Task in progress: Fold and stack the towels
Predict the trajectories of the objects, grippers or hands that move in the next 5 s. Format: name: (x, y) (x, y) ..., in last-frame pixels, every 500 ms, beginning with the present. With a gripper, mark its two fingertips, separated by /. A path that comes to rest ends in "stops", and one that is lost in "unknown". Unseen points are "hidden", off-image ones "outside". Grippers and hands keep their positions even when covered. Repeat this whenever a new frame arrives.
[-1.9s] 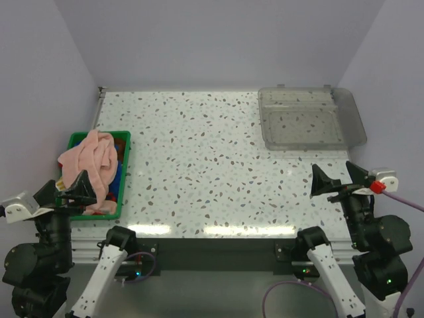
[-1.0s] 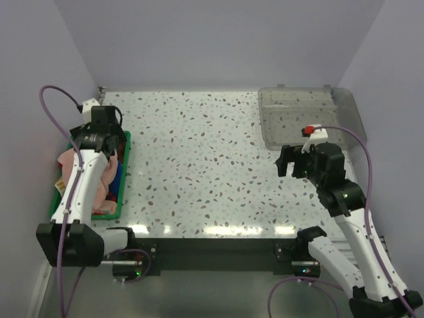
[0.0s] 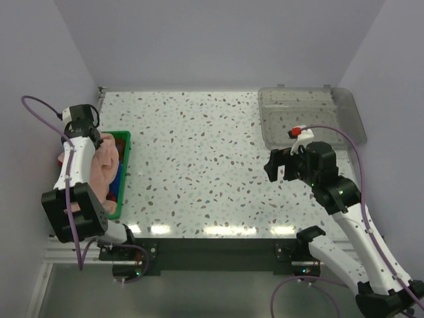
pink towel: (92, 170) (142, 138) (209, 130) (213, 177) (211, 178) (202, 181) (187, 185) stops
robot's left gripper: (90, 149)/(90, 149) (139, 68)/(139, 68) (200, 126)/(200, 126) (175, 175)/(192, 176) (217, 163)/(231, 168) (199, 181)/(206, 183) (191, 165)/(209, 169) (223, 168)/(236, 173) (226, 167)/(237, 171) (229, 169)/(229, 169) (199, 140)/(199, 140)
robot's right gripper: (265, 166)/(287, 160) (266, 160)/(289, 154) (272, 152)/(297, 146) (260, 156)/(283, 153) (268, 161)/(290, 161) (261, 170)/(280, 169) (262, 171)/(284, 170) (268, 172)/(292, 174) (266, 175)/(289, 177) (262, 174)/(284, 176) (241, 151)/(258, 151)

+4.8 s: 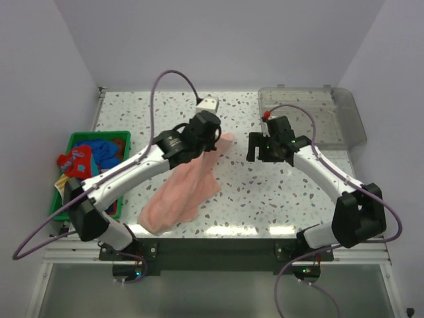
pink towel: (186, 184) (184, 188) (184, 189) (193, 192) (199, 192) (201, 192) (200, 189) (199, 180) (202, 139) (202, 109) (207, 112)
robot's left gripper: (211, 139)/(211, 139) (186, 174)/(186, 174) (183, 196)/(183, 196) (177, 190)/(177, 190) (179, 188)/(179, 188) (180, 187)/(180, 187) (181, 187)/(181, 187) (180, 176)/(180, 176) (162, 67)/(162, 67) (119, 52)/(119, 52) (110, 47)/(110, 47)
robot's right gripper: (247, 158)/(266, 158) (224, 137)/(238, 137) (201, 140)/(212, 137) (239, 169)/(239, 169) (242, 176)/(254, 173) (243, 175)/(255, 171) (247, 175)/(256, 173) (250, 170)/(250, 170) (253, 53)/(254, 53) (287, 44)/(287, 43) (333, 36)/(333, 36)

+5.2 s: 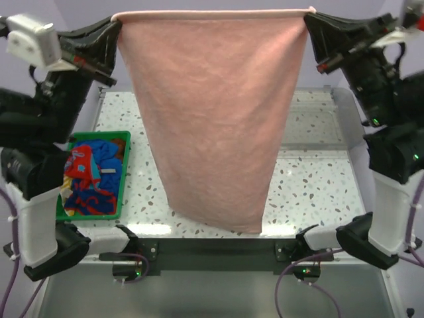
pink towel: (213, 114) (201, 136) (203, 142) (204, 150) (204, 152) (204, 152) (204, 152) (204, 152) (204, 152) (205, 155) (205, 156)
robot's left gripper: (118, 17)/(118, 17) (158, 31)/(158, 31) (165, 74)/(165, 74) (167, 104)/(168, 104) (149, 134)/(169, 131) (153, 182)/(171, 176) (162, 185)/(176, 180) (168, 169)/(181, 165) (169, 178)/(176, 175) (171, 203)/(176, 200) (168, 180)/(183, 173)
robot's right gripper: (309, 10)/(310, 10) (255, 35)/(255, 35) (240, 71)/(241, 71) (237, 101)/(237, 101) (228, 151)/(243, 147) (231, 188)/(245, 184) (229, 187)/(242, 183) (230, 184)/(244, 180) (234, 186)/(241, 184) (242, 196)/(248, 194) (233, 167)/(244, 162)

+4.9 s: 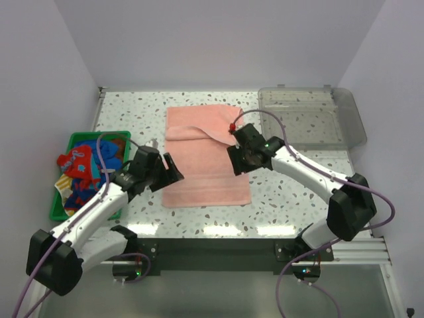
robot's left gripper: (168, 184)/(182, 177) (169, 151)/(181, 144) (169, 145)/(178, 138) (169, 150)/(178, 142) (164, 155)/(175, 146) (162, 152)/(173, 143) (155, 165)/(168, 158) (152, 171)/(167, 164) (151, 171)/(166, 164) (156, 168)/(167, 160) (165, 155)/(172, 150)
robot's right gripper: (235, 172)/(246, 168) (200, 130)/(211, 123) (193, 131)/(200, 125) (199, 136)/(200, 135) (198, 159)/(200, 155) (202, 143)/(211, 137) (182, 133)/(194, 129) (176, 138)/(186, 136) (176, 154)/(183, 151) (197, 158)/(207, 152) (228, 150)/(240, 150)

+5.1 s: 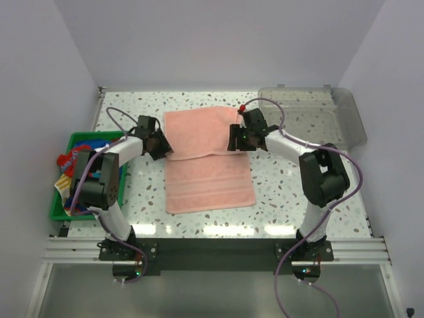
pink towel: (207, 160) (207, 160) (207, 160) (207, 160) (208, 161) (208, 164) (210, 171) (210, 177) (210, 179) (211, 182) (212, 183)
robot's left gripper: (166, 156)/(173, 151) (171, 153)/(173, 151) (171, 152)/(171, 152) (171, 153)/(171, 153) (169, 147)/(169, 147) (162, 142)/(162, 142) (166, 203)/(166, 203) (166, 194)/(166, 194) (162, 197)/(162, 197) (168, 216)/(168, 216) (157, 215)/(172, 210)
robot's right gripper: (228, 149)/(240, 149) (233, 147)/(245, 147) (239, 144)/(248, 145) (242, 146)/(244, 146) (245, 139)/(245, 139) (252, 135)/(252, 135) (256, 196)/(256, 196) (254, 188)/(254, 188) (257, 199)/(257, 199) (259, 212)/(259, 212) (260, 210)/(270, 210)

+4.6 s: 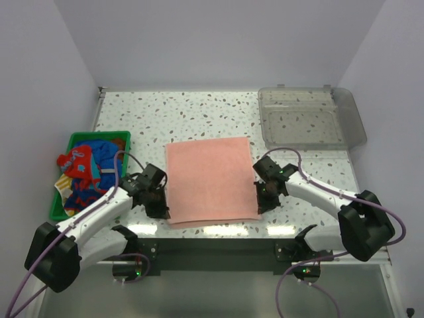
robot's left gripper: (168, 217)/(169, 217) (157, 212)/(172, 207) (170, 211)/(175, 209) (165, 204)/(174, 201) (174, 154)/(180, 153) (169, 152)/(178, 151) (162, 124)/(179, 131) (171, 127)/(183, 137) (174, 135)/(183, 144) (173, 140)/(180, 146) (172, 141)/(177, 146)
robot's right gripper: (259, 212)/(260, 212) (259, 206)/(269, 206) (250, 195)/(256, 195) (254, 191)/(262, 190) (242, 145)/(246, 144) (244, 144)/(247, 144) (235, 129)/(244, 123) (238, 141)/(243, 135) (239, 141)/(241, 138) stops

